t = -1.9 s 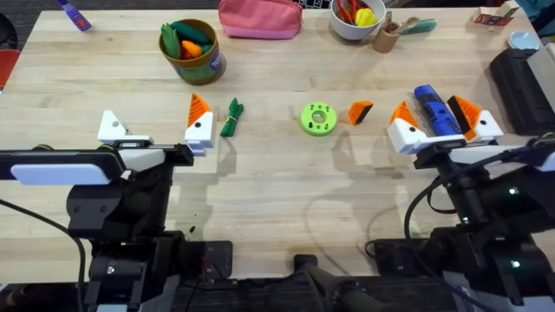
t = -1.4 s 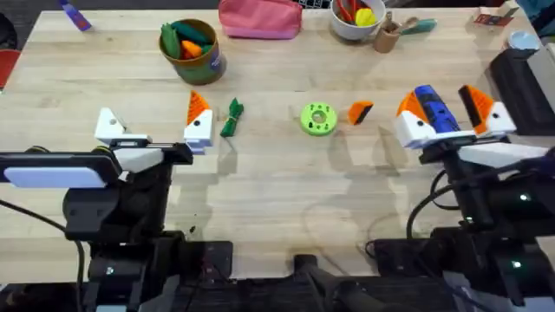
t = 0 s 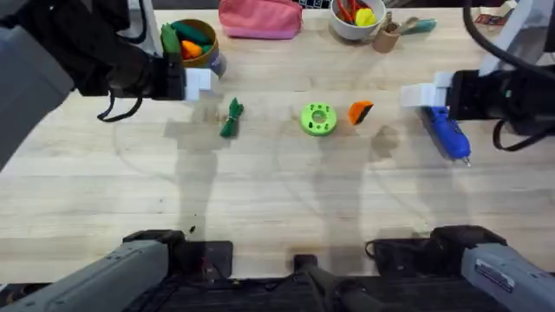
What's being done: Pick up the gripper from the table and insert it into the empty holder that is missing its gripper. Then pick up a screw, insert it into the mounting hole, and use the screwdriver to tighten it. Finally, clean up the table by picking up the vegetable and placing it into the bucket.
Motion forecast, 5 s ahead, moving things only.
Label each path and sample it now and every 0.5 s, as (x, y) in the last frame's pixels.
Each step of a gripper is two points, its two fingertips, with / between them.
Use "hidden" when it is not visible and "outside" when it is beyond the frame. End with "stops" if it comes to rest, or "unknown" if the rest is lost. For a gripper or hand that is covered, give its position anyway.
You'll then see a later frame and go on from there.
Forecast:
left gripper: (202, 91)/(217, 86) (217, 108)/(251, 113) (219, 111)/(245, 116) (222, 113)/(238, 119) (219, 90)/(234, 96) (215, 75)/(234, 80) (213, 70)/(240, 76) (210, 62)/(247, 69) (193, 30)/(235, 38) (154, 26)/(227, 41) (151, 66)/(246, 92)

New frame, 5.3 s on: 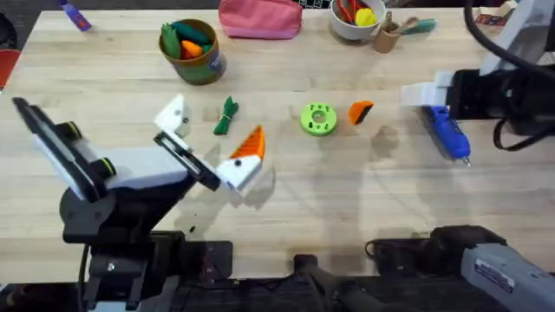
orange gripper fingertip part: (360, 112) (360, 112) (360, 112) (360, 112) (360, 112) (360, 112) (360, 112) (360, 112) (360, 107) (358, 86) (317, 79)
left gripper: (181, 94)/(261, 125) (218, 117)/(281, 168) (223, 120)/(283, 174) stops
right gripper: (404, 98)/(436, 99) (404, 98)/(436, 99) (404, 98)/(436, 99) (404, 98)/(436, 99) (394, 106)/(427, 103) (381, 115)/(416, 107) (353, 113)/(390, 102) (357, 111)/(378, 106) (359, 105)/(367, 105) (358, 83)/(366, 87) (323, 74)/(329, 80)

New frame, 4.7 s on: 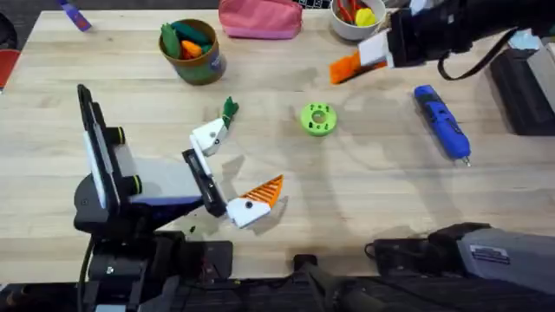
orange gripper fingertip part: (346, 70) (297, 85) (279, 111) (267, 119) (253, 134) (242, 145) (236, 140) (230, 138) (225, 136) stops
right gripper: (347, 63)/(354, 69) (308, 81)/(313, 87) (291, 106)/(297, 112) (280, 113)/(286, 119) (266, 125)/(272, 132) (254, 135)/(261, 141) (247, 130)/(254, 136) (241, 127)/(248, 134) (235, 123)/(244, 131) (231, 123)/(239, 132) (230, 123)/(238, 133)

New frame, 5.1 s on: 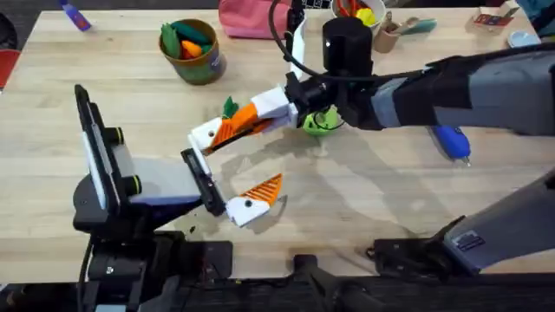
left gripper: (221, 119)/(282, 172) (237, 124)/(282, 174) (253, 129)/(283, 175) stops
right gripper: (230, 123)/(238, 133) (252, 107)/(272, 116) (275, 90)/(305, 99) (294, 106)/(326, 102) (300, 122)/(326, 111) (301, 130)/(323, 117) (302, 133)/(321, 120) (301, 132)/(319, 121) (308, 127)/(314, 123) (306, 105)/(312, 101) (304, 83)/(309, 80)

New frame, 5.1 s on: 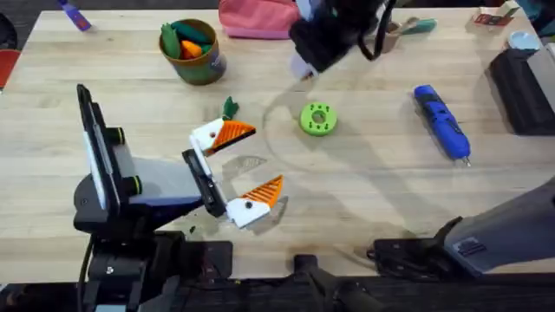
right gripper: (304, 79)/(309, 75) (294, 75)/(300, 71) (285, 70)/(291, 68) (258, 95)/(263, 93) (225, 126)/(231, 126) (213, 141)/(218, 141) (213, 140)/(219, 140) (212, 138)/(218, 138) stops

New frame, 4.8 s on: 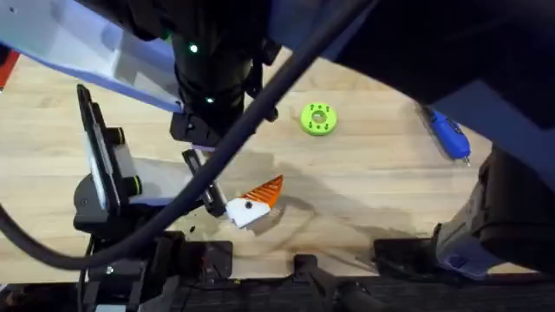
orange gripper fingertip part: hidden hidden (226, 136) (226, 136) (226, 136) (226, 136) (226, 136) (226, 136) (226, 136) (226, 136) (234, 148)
small black screw: hidden hidden hidden hidden hidden hidden (213, 135) (213, 135) (213, 135) (213, 135) (220, 149)
left gripper: (256, 130)/(283, 175) (256, 130)/(283, 175) (256, 130)/(283, 175) (256, 130)/(283, 175) (256, 130)/(283, 175) (256, 130)/(283, 175) (256, 130)/(283, 176) (256, 130)/(283, 176) (256, 130)/(283, 176) (256, 130)/(283, 176) (263, 142)/(275, 163)
right gripper: (210, 137)/(215, 137) (210, 136)/(215, 136) (209, 136)/(214, 136) (209, 136)/(214, 136) (207, 133)/(213, 140) (194, 134)/(206, 159) (196, 92)/(206, 119) (258, 74)/(250, 103) (349, 64)/(332, 81) (373, 60)/(356, 71) (389, 72)/(367, 79)

